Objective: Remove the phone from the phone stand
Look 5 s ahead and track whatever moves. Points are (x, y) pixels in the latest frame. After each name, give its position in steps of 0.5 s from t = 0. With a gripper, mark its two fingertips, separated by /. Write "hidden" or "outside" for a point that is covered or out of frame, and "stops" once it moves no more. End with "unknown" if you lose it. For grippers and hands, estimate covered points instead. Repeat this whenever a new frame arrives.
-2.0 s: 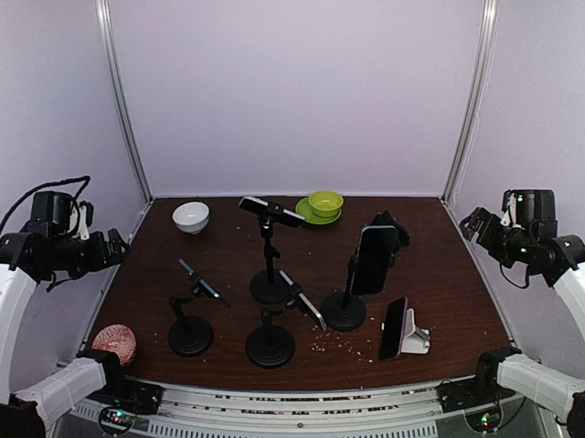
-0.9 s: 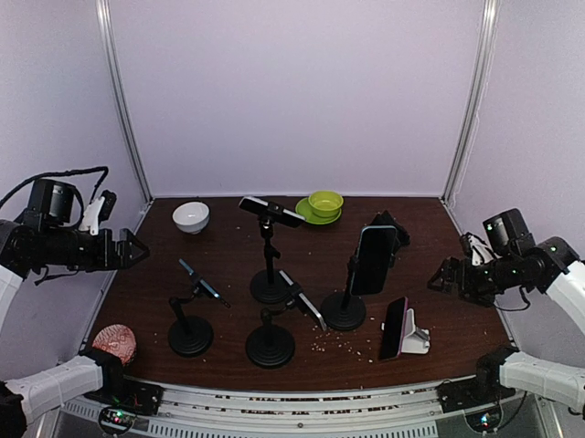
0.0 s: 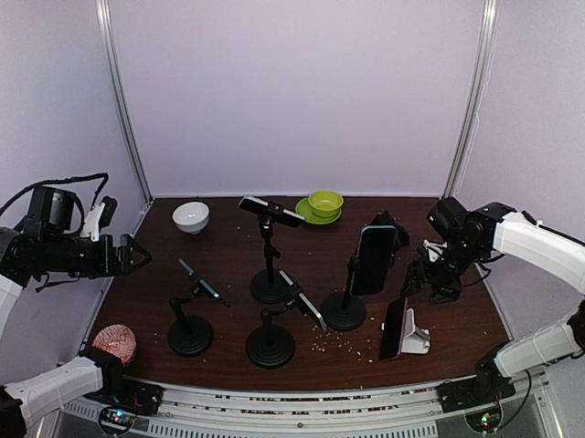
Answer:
phone with pink case: (394, 328) (394, 328) (393, 328) (392, 327) (396, 315) (407, 286) (431, 264) (432, 273) (427, 280) (421, 289) (421, 292)
robot's left gripper: (124, 262)/(149, 258) (131, 257)/(156, 252) (135, 255)/(161, 251) (136, 255)/(161, 252) (134, 249)/(159, 246) (129, 239)/(154, 235) (126, 238)/(151, 233) (116, 240)/(146, 235) (113, 243)/(144, 239) (112, 248)/(143, 244) (114, 247)/(146, 244)
robot's right gripper: (402, 296)/(427, 303) (397, 302)/(416, 306) (396, 302)/(406, 305) (399, 301)/(402, 302) (406, 290)/(409, 291) (423, 251)/(425, 253) (456, 231)/(458, 234) (457, 265)/(458, 268) (452, 274)/(453, 277) (445, 282)/(446, 286) (445, 293)/(448, 302)

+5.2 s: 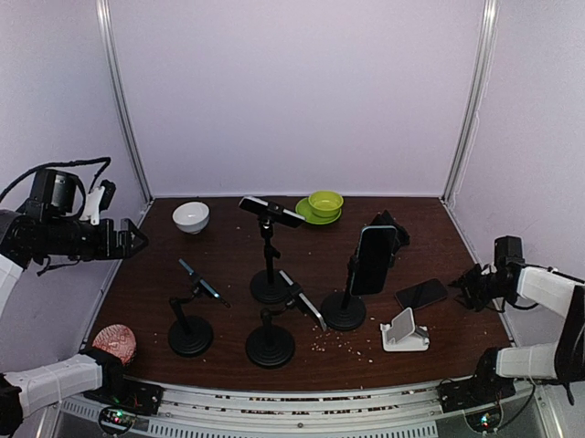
black phone: (381, 228) (381, 228) (381, 228) (381, 228) (381, 228) (381, 228) (382, 228) (384, 219) (379, 176) (344, 169) (282, 222)
robot's left gripper: (116, 245)/(148, 242) (124, 207)/(155, 203) (135, 183)/(165, 180) (139, 191)/(168, 189) (139, 172)/(169, 167) (140, 168)/(171, 160) (146, 171)/(176, 163) (145, 164)/(174, 155) (160, 156)/(184, 144) (199, 161)/(207, 151) (223, 192)/(219, 183)
robot's right gripper: (449, 284)/(454, 296) (462, 253)/(471, 267) (437, 206)/(452, 217) (405, 215)/(426, 218) (386, 234)/(406, 236) (384, 243)/(400, 245) (390, 245)/(395, 246) (390, 241)/(393, 241) (401, 189)/(403, 191) (365, 183)/(364, 185) (306, 256)/(305, 257)

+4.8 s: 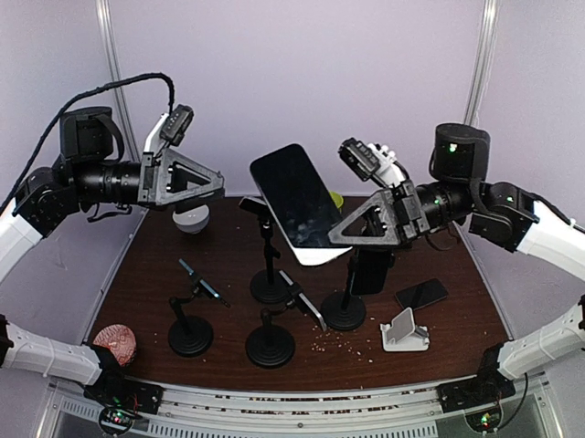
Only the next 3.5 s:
black phone: (301, 204) (265, 239) (259, 250) (257, 249) (262, 230) (399, 202) (426, 263) (402, 286)
robot's left gripper: (221, 191)/(220, 181) (223, 207)/(219, 201) (230, 214)/(230, 214) (221, 211)/(218, 204) (225, 214)/(223, 203) (113, 189)/(134, 177) (81, 220)/(113, 208) (84, 227)/(120, 219)
robot's right gripper: (330, 235)/(328, 236) (292, 267)/(292, 268) (291, 277)/(290, 277) (288, 276)/(288, 276) (287, 259)/(287, 259) (421, 182)/(423, 184) (426, 295)/(428, 295) (397, 270)/(423, 285)

